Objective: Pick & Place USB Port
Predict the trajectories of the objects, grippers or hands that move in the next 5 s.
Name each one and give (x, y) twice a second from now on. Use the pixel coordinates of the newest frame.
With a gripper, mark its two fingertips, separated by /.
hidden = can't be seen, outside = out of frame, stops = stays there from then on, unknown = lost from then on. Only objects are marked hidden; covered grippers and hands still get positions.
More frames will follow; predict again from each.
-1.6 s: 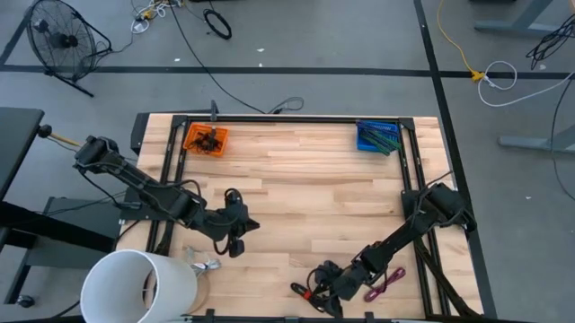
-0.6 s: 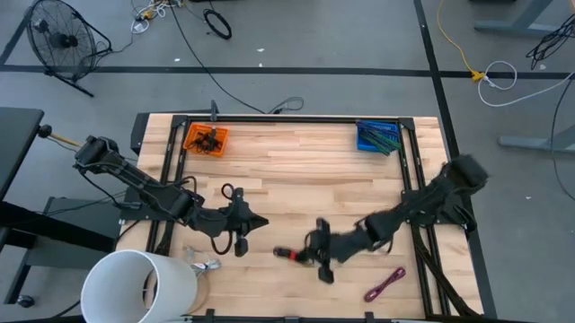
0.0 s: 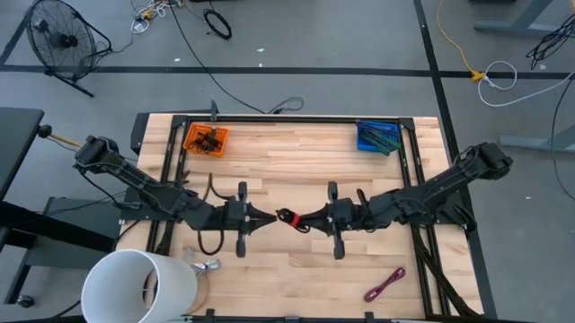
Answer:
black cable with red tie: (293, 220) (286, 215) (279, 211) hidden hidden hidden hidden hidden hidden hidden hidden
robot's left gripper: (277, 218)/(277, 219) (278, 207)/(278, 219) (280, 199)/(280, 216) (280, 203)/(280, 206) (274, 177)/(275, 180) (261, 143)/(263, 145) (238, 124)/(239, 126) (224, 118)/(226, 120) (213, 120)/(214, 122) (210, 125)/(211, 127) (209, 126)/(213, 131)
robot's right gripper: (300, 220)/(300, 220) (295, 213)/(295, 212) (283, 209)/(283, 209) (283, 212)/(283, 210) (295, 209)/(296, 194) (301, 231)/(300, 214) (308, 228)/(308, 213) (310, 207)/(313, 194) stops

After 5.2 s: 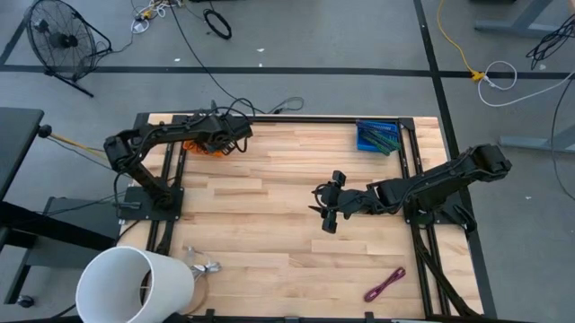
maroon bundled cable: (385, 284) (385, 284) (385, 284) (385, 284) (385, 284) (385, 284) (385, 284) (384, 284) (384, 283) (367, 267) (344, 254)
robot's left gripper: (208, 125)/(213, 130) (211, 123)/(216, 128) (209, 123)/(216, 129) (211, 122)/(218, 127) (248, 153)/(252, 160) (276, 221)/(275, 230) (287, 241)/(284, 250) (290, 234)/(288, 244) stops
robot's right gripper: (309, 206)/(312, 193) (309, 206)/(312, 193) (309, 206)/(312, 193) (309, 206)/(312, 193) (310, 206)/(313, 193) (328, 250)/(328, 239) (365, 286)/(368, 275) (385, 294)/(388, 287) (389, 299)/(392, 292) (366, 277)/(368, 269) (346, 261)/(349, 255)

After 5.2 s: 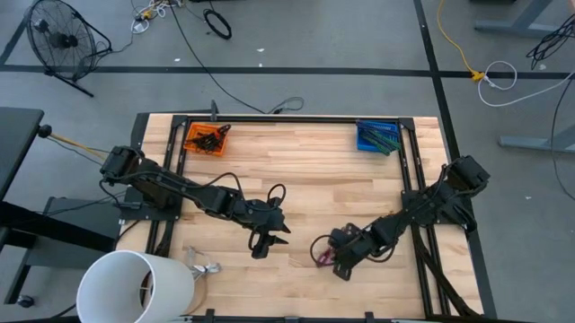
maroon bundled cable: (336, 252) (332, 250) (332, 248) (329, 244) (327, 218) (341, 177) hidden hidden hidden hidden hidden
robot's left gripper: (290, 233)/(288, 243) (290, 233)/(288, 243) (291, 233)/(288, 243) (291, 232)/(289, 242) (291, 232)/(288, 242) (291, 232)/(288, 242) (291, 232)/(288, 242) (291, 232)/(288, 242) (292, 229)/(289, 239) (292, 228)/(290, 238) (293, 221)/(292, 231)
robot's right gripper: (333, 259)/(335, 253) (326, 259)/(327, 252) (331, 254)/(331, 241) (331, 249)/(331, 239) (329, 228)/(329, 227) (344, 178)/(344, 178) (365, 152)/(365, 152) (377, 146)/(377, 146) (386, 146)/(387, 146) (379, 143)/(379, 142) (378, 139)/(378, 138)

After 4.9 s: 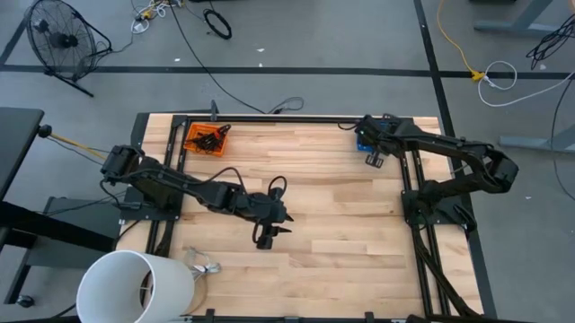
robot's left gripper: (293, 222)/(292, 232) (293, 221)/(292, 231) (294, 216)/(293, 226) (294, 216)/(293, 226) (294, 216)/(293, 226) (295, 212)/(294, 222) (307, 200)/(307, 211) (299, 199)/(298, 210) (268, 193)/(268, 204) (254, 194)/(254, 204) (251, 191)/(251, 201)
robot's right gripper: (378, 140)/(379, 139) (378, 139)/(379, 139) (376, 142)/(378, 136) (375, 141)/(381, 129) (372, 136)/(379, 125) (342, 163)/(345, 153) (321, 203)/(317, 187) (327, 221)/(321, 205) (328, 219)/(325, 205) (327, 210)/(326, 196) (331, 208)/(331, 194)

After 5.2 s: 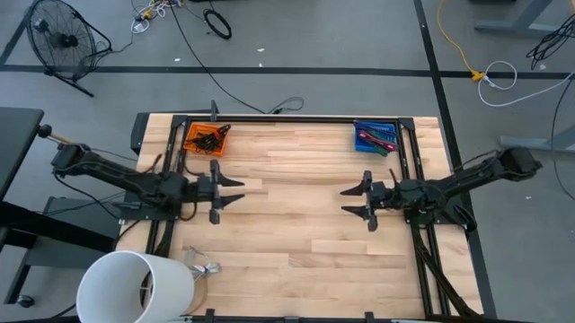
robot's left gripper: (246, 185)/(246, 196) (235, 178)/(235, 188) (230, 187)/(231, 197) (222, 174)/(223, 184) (221, 164)/(223, 174) (221, 164)/(223, 173) (218, 155)/(222, 163) (220, 160)/(223, 169) stops
robot's right gripper: (341, 207)/(340, 194) (351, 209)/(351, 197) (365, 183)/(365, 170) (368, 178)/(368, 165) (366, 183)/(366, 169) (361, 194)/(360, 180) stops

